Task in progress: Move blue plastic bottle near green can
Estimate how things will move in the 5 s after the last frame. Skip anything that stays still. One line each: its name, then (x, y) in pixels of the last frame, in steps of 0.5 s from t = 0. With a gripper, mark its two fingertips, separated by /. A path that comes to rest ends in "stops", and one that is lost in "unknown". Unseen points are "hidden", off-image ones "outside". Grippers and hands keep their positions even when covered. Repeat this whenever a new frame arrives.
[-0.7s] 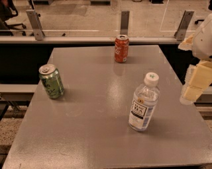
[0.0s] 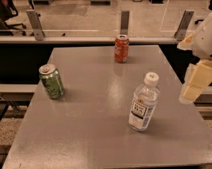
clear plastic bottle with white cap: (144, 103) (144, 103) (144, 103) (144, 102) (142, 100) (139, 94) (125, 82) (106, 72) (88, 71) (77, 74) (73, 76)
robot gripper: (184, 101)/(179, 47) (174, 111)/(167, 55) (164, 120)/(154, 64) (155, 124)/(144, 72) (145, 113)/(138, 78) (136, 102)/(132, 78) (120, 90)/(119, 67) (99, 79)/(100, 57) (80, 77)/(82, 57) (70, 81)/(72, 58) (68, 88)/(68, 58)

